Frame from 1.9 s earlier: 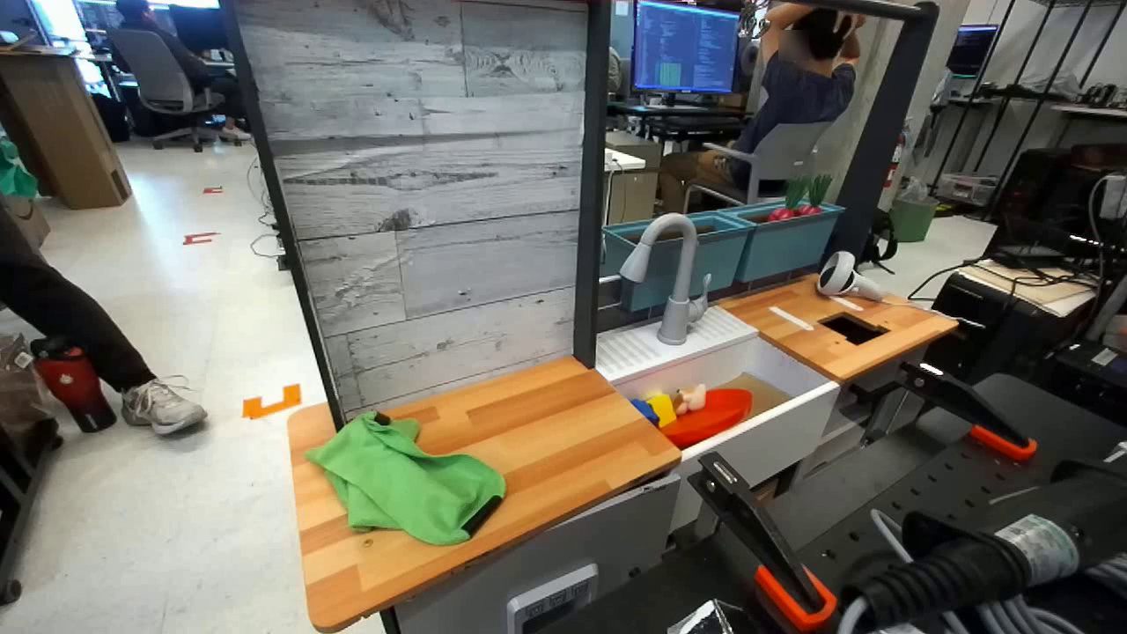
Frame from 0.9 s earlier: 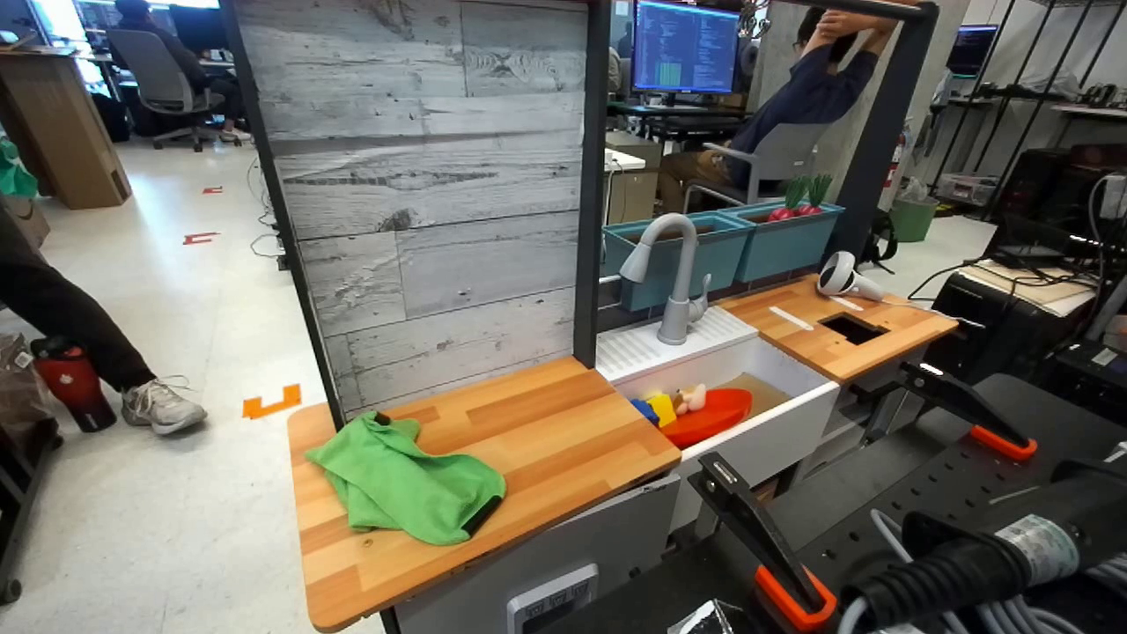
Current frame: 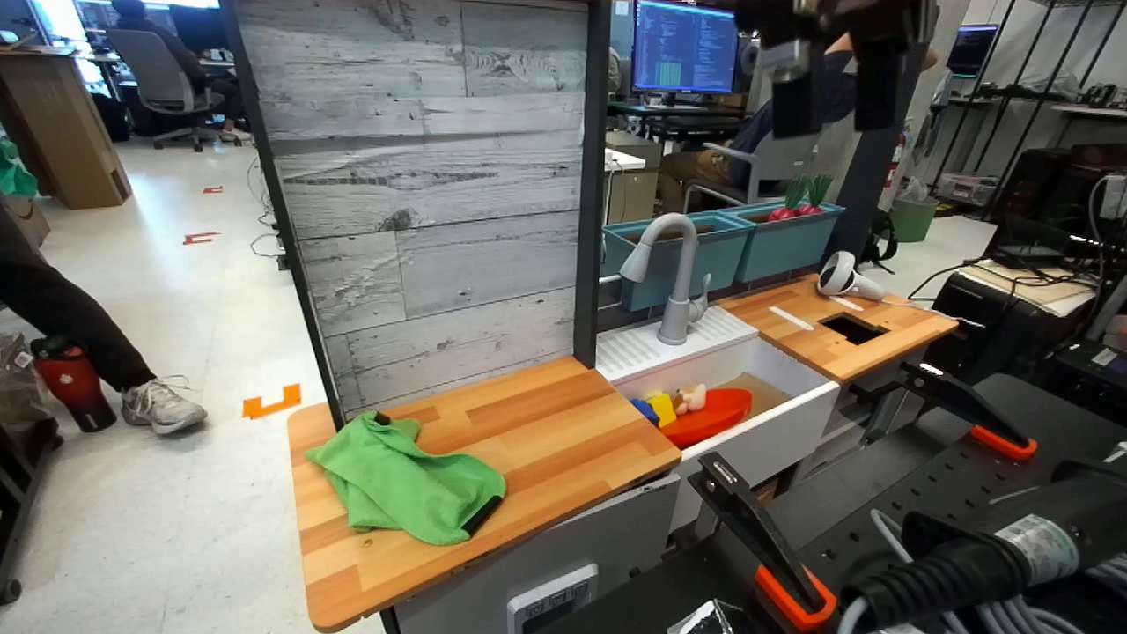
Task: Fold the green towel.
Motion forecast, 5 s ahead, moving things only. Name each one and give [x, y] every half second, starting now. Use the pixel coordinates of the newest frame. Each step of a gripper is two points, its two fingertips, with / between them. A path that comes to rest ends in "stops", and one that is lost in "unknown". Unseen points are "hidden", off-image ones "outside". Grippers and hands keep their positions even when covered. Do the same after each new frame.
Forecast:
green towel: [407, 481] [407, 481] [407, 481] [407, 481] [407, 481] [407, 481] [407, 481] [407, 481] [407, 478] [408, 472] [424, 460]
gripper: [875, 128]/[803, 137] [781, 230]/[707, 253] [751, 252]/[678, 276] [681, 283]/[594, 290] [654, 383]/[567, 393] [623, 439]/[538, 451] [576, 484]/[492, 499] [544, 489]/[461, 502] [523, 496]/[471, 503] [504, 488]/[500, 488] [519, 452]/[516, 452]

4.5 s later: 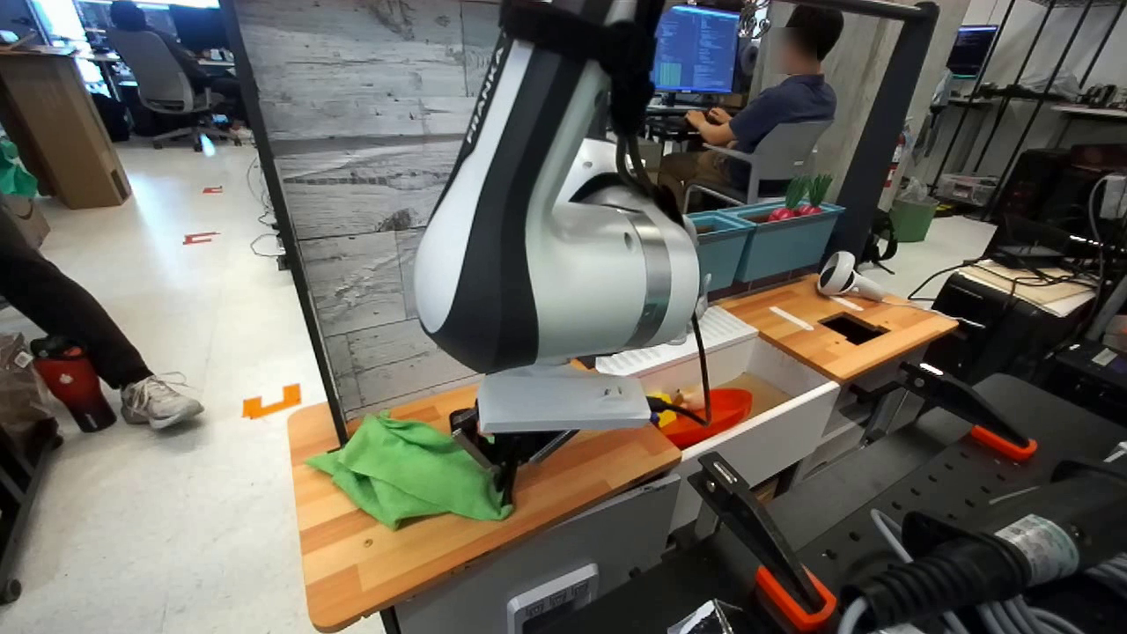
green towel: [409, 472] [425, 459] [412, 459] [398, 459] [393, 444] [399, 435] [416, 452] [422, 455] [424, 455] stops
gripper: [505, 486]/[501, 486] [520, 450]/[517, 450] [517, 425]/[514, 425] [460, 407]/[456, 406] [408, 362]/[404, 362] [403, 363]/[400, 362] [423, 408]/[420, 407] [421, 436]/[419, 436] [435, 447]/[415, 445] [448, 443]/[383, 438] [433, 443]/[340, 434]

